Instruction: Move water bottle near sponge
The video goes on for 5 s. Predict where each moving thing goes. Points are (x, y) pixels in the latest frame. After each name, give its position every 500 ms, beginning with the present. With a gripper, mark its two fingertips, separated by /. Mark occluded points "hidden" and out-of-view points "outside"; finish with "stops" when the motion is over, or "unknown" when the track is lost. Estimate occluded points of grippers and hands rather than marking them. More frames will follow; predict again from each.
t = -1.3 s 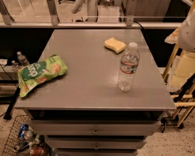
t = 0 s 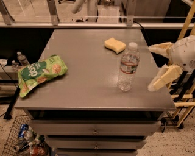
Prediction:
clear plastic water bottle: (129, 67) (128, 67) (128, 67) (127, 67) (124, 69) (131, 59) (134, 56) (131, 43) (128, 34) (131, 34) (131, 32)
robot gripper: (149, 48)/(149, 89) (138, 49)/(141, 86) (127, 50)/(132, 83) (120, 52)/(125, 79) (119, 57)/(118, 72) (125, 48)/(124, 63) (127, 45)/(126, 60) (126, 33)/(124, 45) (125, 26)/(120, 35) (127, 25)/(123, 32) (128, 25)/(123, 30)

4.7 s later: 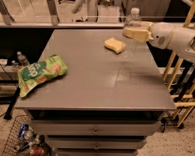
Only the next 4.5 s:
clear plastic water bottle: (131, 34) (131, 32) (131, 32) (131, 33) (130, 34) (129, 36) (128, 36) stops
robot gripper: (128, 25)/(123, 31) (128, 25)/(124, 30) (129, 25)/(124, 30) (129, 25)/(124, 31) (128, 27)/(123, 33) (127, 28)/(122, 35) (126, 29)/(121, 35) (126, 29)/(120, 35) (130, 23)/(117, 39) (137, 22)/(120, 42)

